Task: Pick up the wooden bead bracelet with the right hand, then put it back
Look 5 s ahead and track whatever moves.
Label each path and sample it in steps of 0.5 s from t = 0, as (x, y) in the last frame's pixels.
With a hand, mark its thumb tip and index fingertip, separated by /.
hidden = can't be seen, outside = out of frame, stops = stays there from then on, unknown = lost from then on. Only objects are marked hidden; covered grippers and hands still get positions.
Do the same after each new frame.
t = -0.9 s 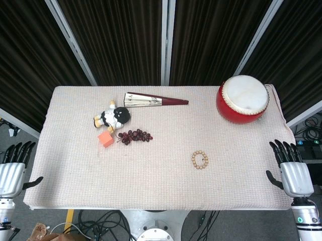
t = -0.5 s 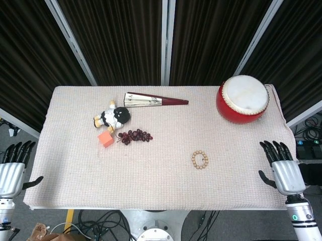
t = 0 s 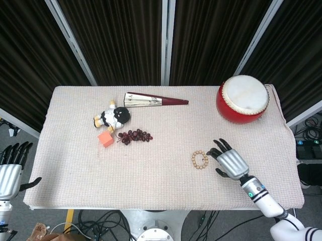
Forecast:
wooden bead bracelet: (200, 160) (200, 160) (200, 160) (200, 159) (200, 153) (198, 151) (193, 149) (192, 148) (192, 148) (192, 148) (192, 151)
left robot hand: (41, 178)/(32, 143) (40, 178)/(32, 144) (40, 178)/(31, 144) (40, 179)/(31, 145) (43, 179)/(35, 144) (45, 179)/(38, 144) stops
right robot hand: (216, 169)/(207, 154) (206, 171)/(200, 161) (205, 168)/(200, 160) (205, 165)/(201, 159) (206, 156)/(200, 150) (202, 152)/(195, 149) (197, 151)/(189, 152) (196, 149)/(187, 153) (196, 147)/(187, 154) (195, 146)/(186, 156) (194, 149)/(187, 159)

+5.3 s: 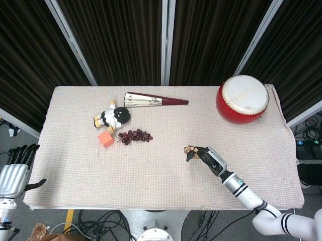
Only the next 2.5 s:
wooden bead bracelet: (192, 152) (190, 153) (189, 150) (200, 143) (199, 161) (199, 163)
right robot hand: (194, 151)/(187, 161) (195, 153)/(186, 162) (198, 153)/(184, 159) (204, 150)/(194, 151) (204, 158)/(199, 144) (249, 157)/(252, 134)

